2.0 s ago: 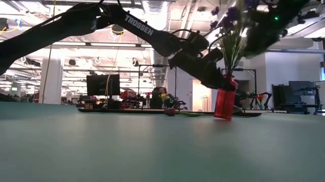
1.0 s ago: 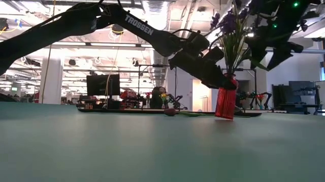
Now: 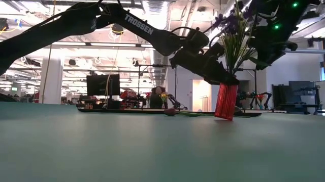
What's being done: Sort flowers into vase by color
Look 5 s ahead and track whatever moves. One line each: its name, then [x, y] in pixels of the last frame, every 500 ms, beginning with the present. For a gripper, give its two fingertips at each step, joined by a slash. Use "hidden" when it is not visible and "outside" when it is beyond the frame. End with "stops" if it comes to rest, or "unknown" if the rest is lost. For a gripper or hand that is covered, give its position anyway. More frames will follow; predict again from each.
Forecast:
red glass vase: [226, 99] [227, 99] [225, 99] [223, 100] [223, 99] [221, 99] [217, 99] [216, 99] stops
bunch of small purple flowers: [234, 45] [235, 46] [233, 47] [232, 48] [231, 48] [228, 47] [226, 47] [223, 47] [220, 47] [217, 47] [216, 46]
purple tulip: [248, 58] [248, 58] [246, 59] [242, 60] [237, 61] [230, 61] [228, 61] [226, 61] [223, 61] [220, 61] [220, 61]
robot's left gripper: [239, 84]/[240, 82] [242, 85]/[244, 83] [236, 88]/[240, 89] [234, 91]/[238, 92] [235, 87]/[239, 86] [232, 90]/[234, 88] [227, 88]/[228, 87] [224, 90]/[225, 88] [217, 85]/[217, 83] [203, 88]/[202, 87] [195, 75]/[195, 73]
robot's right gripper: [255, 71]/[259, 70] [255, 69]/[257, 69] [257, 70]/[261, 71] [260, 59]/[264, 61] [260, 34]/[263, 37] [272, 17]/[274, 20] [264, 15]/[266, 17] [262, 16]/[264, 18] [262, 16]/[264, 19] [262, 16]/[264, 19] [259, 17]/[262, 20]

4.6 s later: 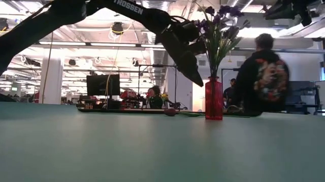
robot's left gripper: [202, 86]/[202, 85] [194, 73]/[193, 71] [185, 73]/[183, 71] [177, 59]/[176, 57] [163, 63]/[165, 62] [168, 61]/[173, 57] [165, 27]/[170, 19] [147, 10]/[151, 1] [134, 10]/outside outside outside
robot's right gripper: [261, 16]/[264, 19] [258, 18]/[261, 21] [251, 25]/[254, 28] [249, 28]/[252, 30] [250, 31]/[253, 33] [250, 35]/[253, 37] [244, 51]/[245, 52] [234, 70]/[236, 71] [230, 101]/[232, 102] [227, 114]/[232, 114] [225, 122]/[228, 121]

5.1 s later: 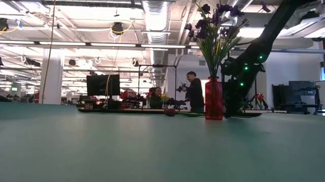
purple tulip with broad leaves: [201, 114] [202, 114] [203, 114] [210, 96] [222, 62] [231, 44] hidden hidden hidden hidden [199, 8]
robot's left gripper: outside outside outside outside outside [125, 4]/outside [137, 7]/outside outside outside outside outside
robot's right gripper: [226, 123]/[228, 122] [226, 121]/[228, 120] [229, 121]/[230, 120] [229, 97]/[229, 97] [240, 66]/[240, 66] [245, 32]/[245, 32] outside/[248, 0] outside outside outside [192, 5]/[192, 5]

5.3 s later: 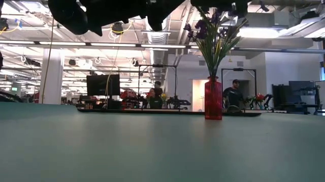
purple tulip with broad leaves: [199, 9] [199, 10] [197, 10] [183, 11] [182, 13] [183, 15] [184, 17] [185, 20] [186, 22] [186, 22] [187, 26]
robot's left gripper: outside outside outside [190, 15]/[190, 15] [190, 21]/[190, 21] [198, 28]/[198, 28] [196, 31]/[196, 31] [196, 32]/[196, 32] [196, 34]/[196, 34] [196, 33]/[196, 33] [199, 41]/[199, 41]
robot's right gripper: [192, 3]/[192, 3] [190, 5]/[191, 6] [189, 6]/[191, 9] [213, 17]/[220, 27] [239, 72]/[251, 74] [238, 81]/[251, 81] [231, 84]/[244, 84] [228, 82]/[241, 83] [227, 80]/[240, 82] [222, 77]/[235, 78] [219, 79]/[231, 79]

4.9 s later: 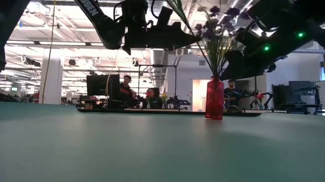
bunch of small purple flowers: [218, 47] [213, 46] [210, 46] [208, 45] [207, 45] [206, 45] [208, 45] [211, 45] [213, 45] stops
purple tulip: [221, 60] [216, 59] [212, 57] [211, 56] [210, 55] [209, 53] [210, 52] [212, 52] [214, 52] stops
purple tulip with broad leaves: [188, 26] [186, 25] [185, 25] [188, 29] [192, 35] [196, 40] [198, 42] [201, 50] [203, 52] stops
robot's left gripper: [200, 40]/[200, 40] [196, 39]/[196, 39] [194, 40]/[194, 40] [196, 44]/[196, 44] [199, 40]/[199, 40] [205, 59]/[205, 59] [205, 60]/[205, 60] [209, 72]/[209, 72] [207, 68]/[209, 67] [189, 57]/[193, 57] [177, 51]/[180, 50]
robot's right gripper: [219, 79]/[231, 79] [218, 82]/[230, 80] [210, 80]/[221, 80] [206, 79]/[217, 80] [202, 79]/[212, 81] [203, 80]/[212, 82] [203, 81]/[213, 82] [203, 80]/[213, 82] [204, 81]/[213, 82] [204, 81]/[214, 82] [209, 77]/[218, 77]

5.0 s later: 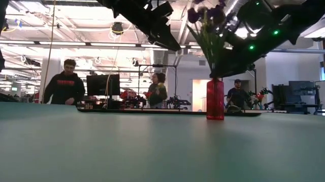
robot's left gripper: [177, 51]/[180, 50] [174, 44]/[177, 43] [163, 33]/[165, 30] outside [105, 22]/[100, 11] [97, 43]/[91, 33] [96, 56]/[90, 49] [96, 59]/[92, 54] [94, 68]/[90, 64] [90, 78]/[85, 75] [90, 78]/[85, 75]
robot's right gripper: [209, 77]/[218, 77] [220, 65]/[227, 67] [231, 59]/[234, 65] [248, 32]/[242, 48] [246, 43]/[243, 47] [241, 61]/[241, 61] [248, 76]/[248, 76] [256, 84]/[256, 84] stops

